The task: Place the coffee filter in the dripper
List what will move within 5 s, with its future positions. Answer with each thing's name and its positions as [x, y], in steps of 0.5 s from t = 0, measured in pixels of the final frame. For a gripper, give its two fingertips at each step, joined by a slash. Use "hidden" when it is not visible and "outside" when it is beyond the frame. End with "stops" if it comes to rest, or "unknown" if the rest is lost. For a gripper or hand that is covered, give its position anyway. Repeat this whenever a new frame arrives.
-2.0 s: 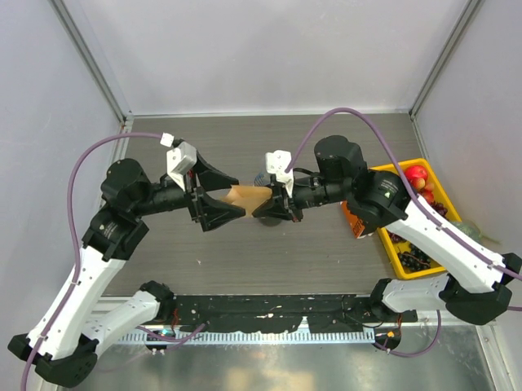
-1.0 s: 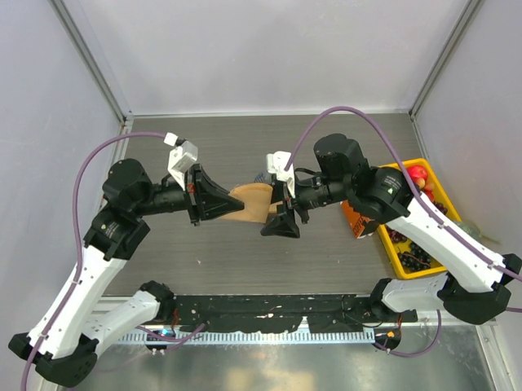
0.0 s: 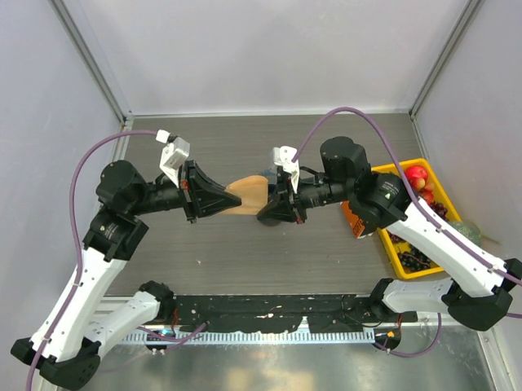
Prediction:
brown paper coffee filter: [245, 196] [247, 199] [248, 203] [245, 196] [245, 194] [243, 207] [242, 210] [242, 198] [249, 172] [263, 171] [267, 172]
robot's left gripper: [240, 197]/[240, 197] [240, 199]/[240, 200] [240, 204]/[240, 204] [240, 196]/[240, 196] [239, 195]/[239, 199] [218, 187]/[222, 214] [219, 186]/[224, 207] [231, 197]/[232, 197] [239, 167]/[239, 167] [253, 169]/[253, 169] [260, 170]/[260, 170]
robot's right gripper: [259, 215]/[259, 214] [261, 215]/[262, 189] [259, 199]/[261, 180] [262, 222]/[263, 204] [260, 212]/[260, 211] [264, 217]/[264, 216] [263, 219]/[263, 218] [261, 213]/[261, 211] [302, 198]/[314, 170] [303, 188]/[321, 166] [297, 179]/[316, 158]

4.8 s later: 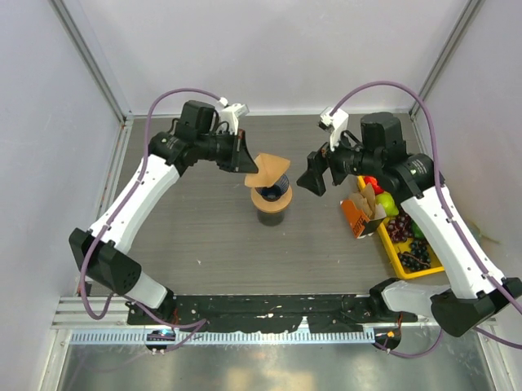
brown paper coffee filter: [267, 170] [268, 175] [269, 180] [270, 182] stops
robot's left gripper: [257, 169]/[258, 169] [251, 173]/[263, 175] [205, 162]/[218, 166] [199, 169]/[212, 170] [198, 169]/[211, 170] [197, 169]/[210, 170] [200, 169]/[212, 169] [221, 164]/[225, 164] [253, 171]/[254, 171] [260, 176]/[261, 176] [260, 178]/[261, 178]
robot's right gripper: [299, 182]/[318, 161] [295, 172]/[313, 150] [270, 172]/[278, 156] [268, 183]/[272, 174] [269, 191]/[272, 184] [269, 194]/[272, 186] [269, 190]/[273, 180] [275, 179]/[281, 167] [288, 177]/[293, 169] [284, 179]/[289, 172] [284, 182]/[289, 176]

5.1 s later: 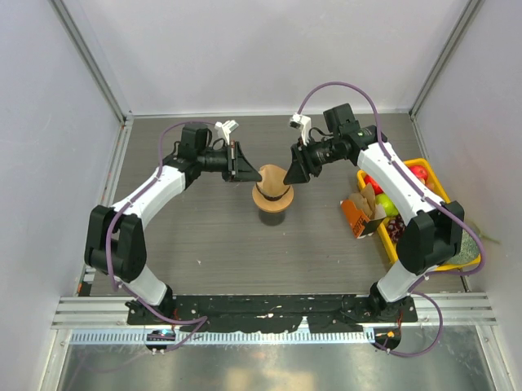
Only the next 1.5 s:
robot's left gripper: [260, 178]/[261, 178] [259, 174]/[261, 173] [249, 174]/[257, 175] [197, 167]/[217, 175]
robot's right gripper: [284, 183]/[289, 177] [283, 184]/[288, 176] [281, 179]/[288, 165] [307, 174]/[323, 152]

